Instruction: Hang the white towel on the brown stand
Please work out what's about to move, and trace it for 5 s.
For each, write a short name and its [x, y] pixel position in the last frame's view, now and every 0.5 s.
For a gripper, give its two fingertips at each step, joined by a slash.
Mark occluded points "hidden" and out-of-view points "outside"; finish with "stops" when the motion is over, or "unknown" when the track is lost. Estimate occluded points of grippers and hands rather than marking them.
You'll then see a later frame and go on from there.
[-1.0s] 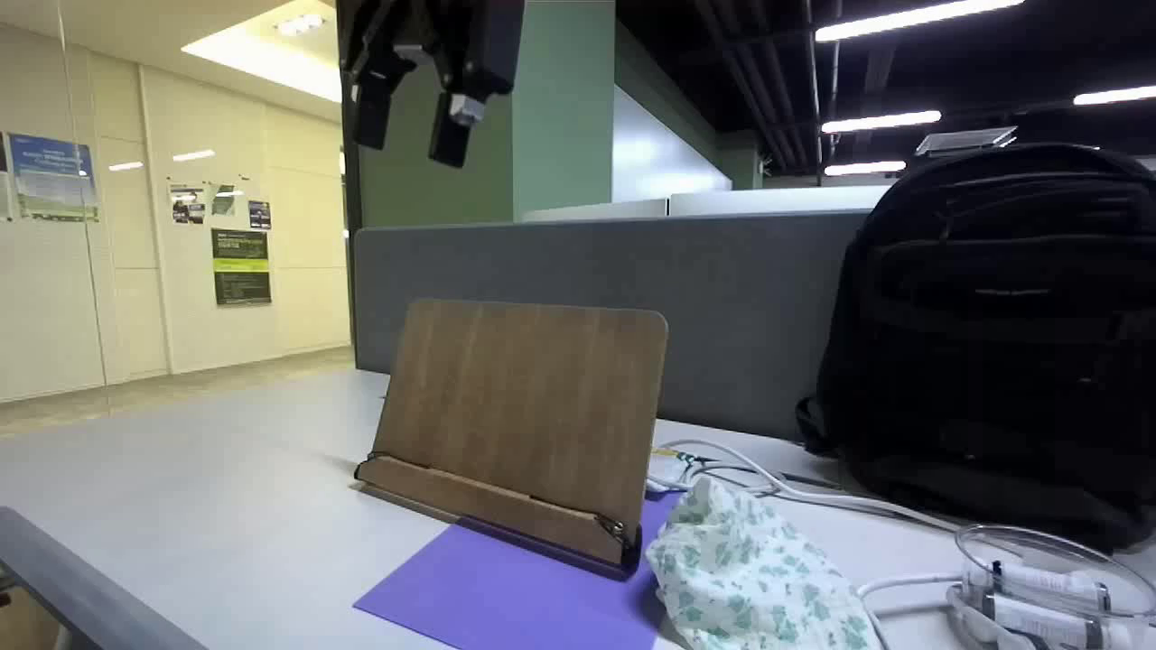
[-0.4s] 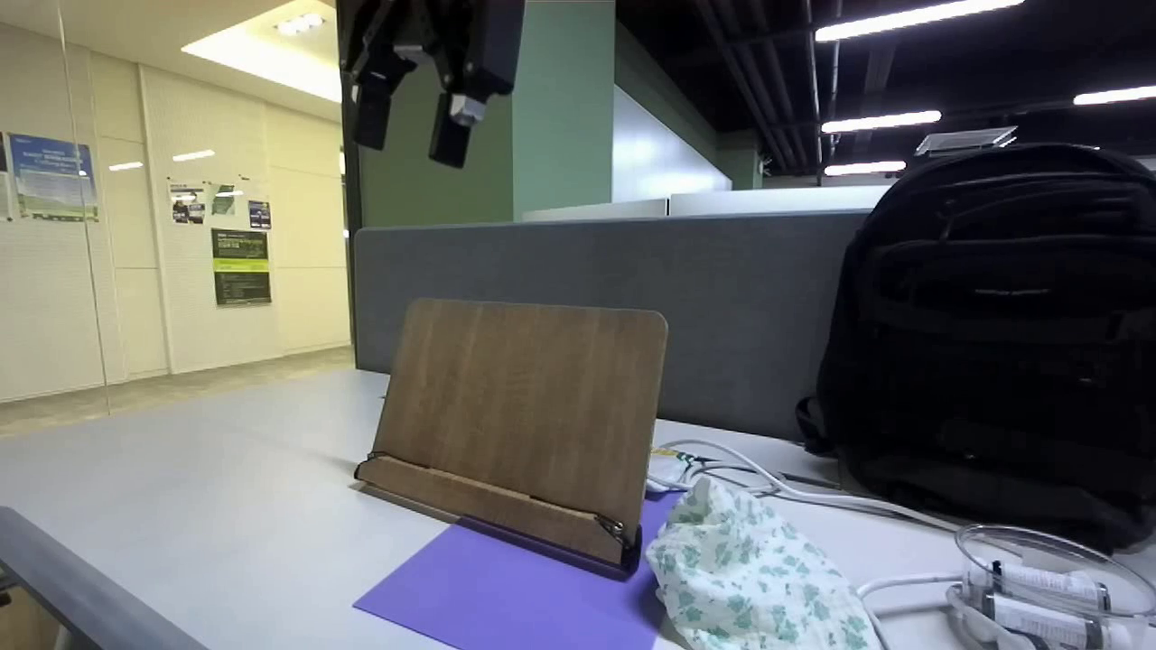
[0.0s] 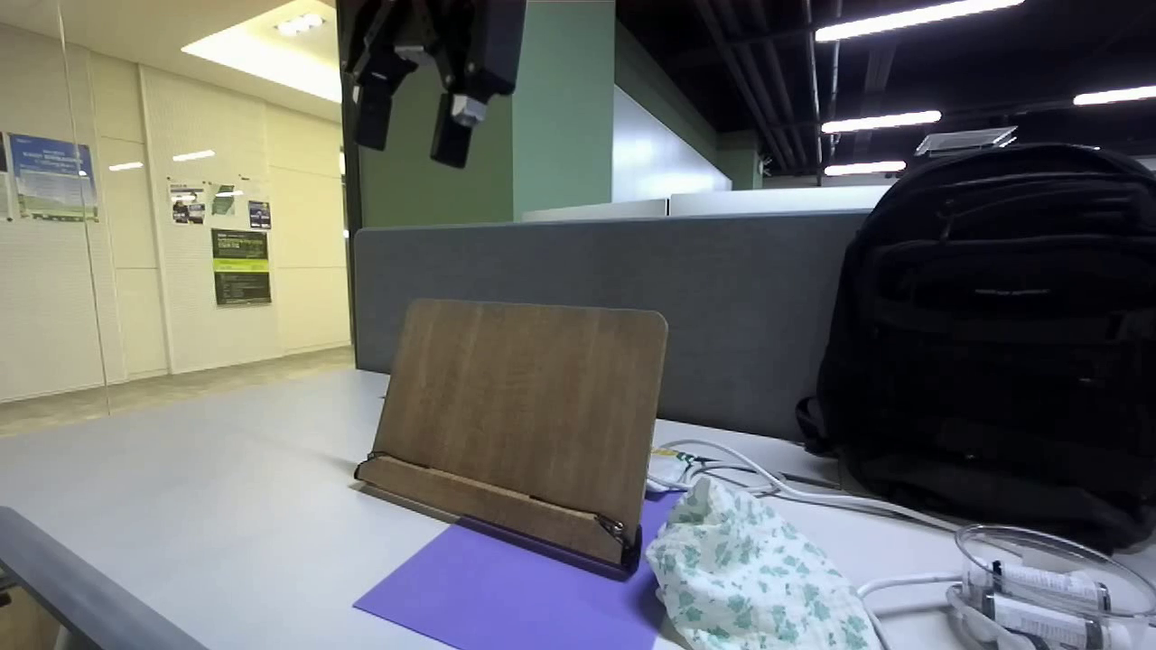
gripper: [448, 162]/[373, 147] [567, 177]/[487, 169] [655, 254]/[570, 245] [716, 319]/[626, 308] [734, 355]/[643, 340] [745, 389]/[651, 369] [772, 463]/[677, 433] [776, 487]/[688, 458] [794, 522]/[702, 496] [764, 540]/[718, 525] [737, 535]/[735, 535]

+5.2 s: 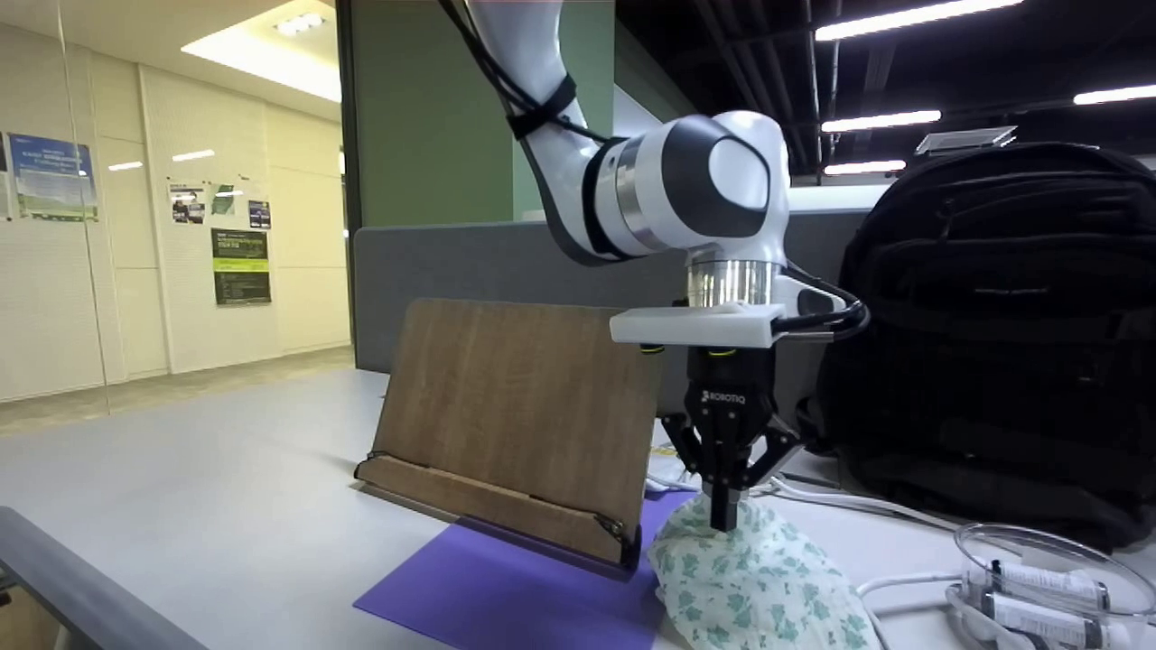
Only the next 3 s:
white towel with green leaf pattern: [751, 583] [700, 479] [632, 352] [595, 342] [562, 348] [557, 365] [558, 381]
gripper: [728, 528]/[726, 528] [658, 380]/[657, 380] [576, 255]/[576, 255] [544, 230]/[544, 231] [570, 252]/[569, 252] [583, 269]/[577, 269] [599, 266]/[566, 268]

